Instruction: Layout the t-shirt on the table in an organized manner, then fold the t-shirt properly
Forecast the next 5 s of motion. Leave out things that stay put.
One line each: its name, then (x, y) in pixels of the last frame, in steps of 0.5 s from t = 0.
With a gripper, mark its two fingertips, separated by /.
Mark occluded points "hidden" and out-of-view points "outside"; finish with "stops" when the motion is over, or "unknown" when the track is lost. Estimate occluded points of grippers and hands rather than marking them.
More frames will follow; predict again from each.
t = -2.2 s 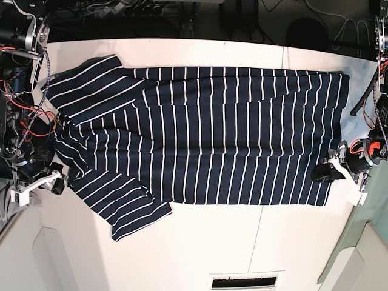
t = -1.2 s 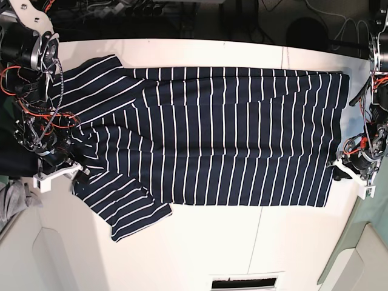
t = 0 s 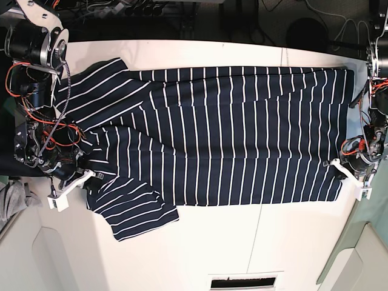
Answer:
navy striped t-shirt: (205, 137) (204, 126) (201, 115) (199, 105) (199, 105) (200, 104) (202, 99) (212, 91) (215, 90) stops
robot's left gripper: (333, 180)/(333, 181) (343, 166)/(343, 166) (359, 137)/(358, 137) (350, 125)/(349, 125) (350, 124)/(349, 124) (351, 127)/(350, 127) (360, 126)/(359, 126) (364, 125)/(364, 124) (366, 100)/(362, 100) (380, 108)/(372, 111) (372, 103)/(363, 107)
robot's right gripper: (98, 189)/(97, 189) (93, 161)/(92, 161) (87, 129)/(85, 129) (85, 171)/(67, 171) (114, 174)/(96, 174) (134, 177)/(133, 177) (142, 167)/(142, 167) (137, 98)/(136, 99) (135, 79)/(124, 85) (146, 93)/(135, 99) (150, 93)/(138, 98)

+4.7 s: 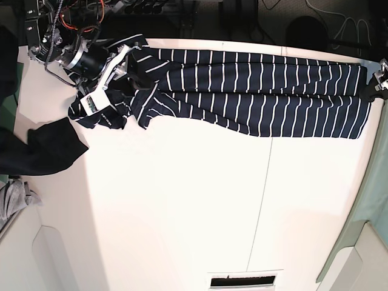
navy striped t-shirt: (216, 90) (216, 90) (214, 91) (222, 97) (234, 102) (229, 103) (208, 96) (202, 95) (197, 94) stops
robot's left gripper: (369, 99)/(361, 103) (363, 100)/(354, 104) (343, 100)/(338, 102) (349, 119)/(348, 119) (368, 141)/(367, 141) (349, 160)/(348, 160) (281, 119)/(279, 118) (258, 109)/(248, 102) (252, 112)/(243, 105) (256, 123)/(247, 114) (259, 121)/(249, 111)
robot's right gripper: (150, 93)/(138, 99) (151, 93)/(139, 99) (151, 93)/(140, 99) (151, 93)/(140, 99) (151, 93)/(140, 99) (151, 93)/(140, 99) (149, 92)/(137, 98) (149, 92)/(138, 98) (135, 115)/(123, 119) (86, 136)/(65, 138) (100, 104)/(84, 102)

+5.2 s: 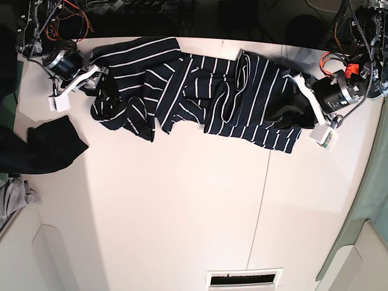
navy striped t-shirt: (196, 93) (210, 98) (185, 123) (207, 122) (209, 119) (207, 119) (206, 118) (205, 113) (205, 113) (206, 112) (208, 111)
robot's left gripper: (273, 130)/(263, 122) (322, 119)/(313, 117) (285, 99)/(276, 97) (256, 101)/(246, 99) (283, 108)/(274, 106) (281, 151)/(280, 150) (203, 115)/(202, 114) (219, 139)/(205, 128) (219, 128)/(205, 111) (212, 119)/(211, 118) (242, 86)/(241, 85)
robot's right gripper: (118, 102)/(102, 100) (129, 114)/(127, 114) (102, 160)/(101, 159) (219, 129)/(218, 130) (255, 125)/(233, 141) (169, 214)/(169, 214) (185, 169)/(185, 169) (186, 165)/(186, 165) (186, 165)/(186, 165) (186, 165)/(186, 165) (176, 164)/(176, 164)

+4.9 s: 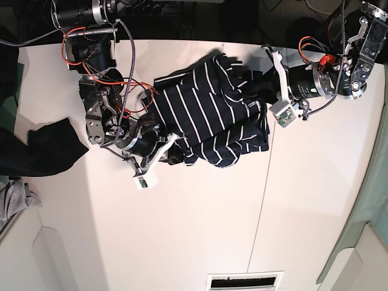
navy striped t-shirt: (207, 112) (209, 111) (210, 110) (210, 115) (211, 122) (211, 130) (216, 136) (221, 136) stops
robot's left gripper: (240, 92)/(239, 91) (271, 112)/(262, 102) (240, 104)/(239, 103) (238, 71)/(237, 70) (247, 85)/(246, 85) (238, 128)/(238, 128) (246, 159)/(245, 158) (277, 130)/(276, 129) (298, 52)/(297, 52) outside unknown
robot's right gripper: (178, 164)/(178, 164) (176, 164)/(176, 164) (175, 180)/(175, 180) (174, 180)/(174, 180) (179, 173)/(179, 173) (179, 158)/(179, 158) (180, 142)/(180, 142) (144, 137)/(144, 137) (136, 71)/(136, 71) (143, 5)/(143, 5) unknown

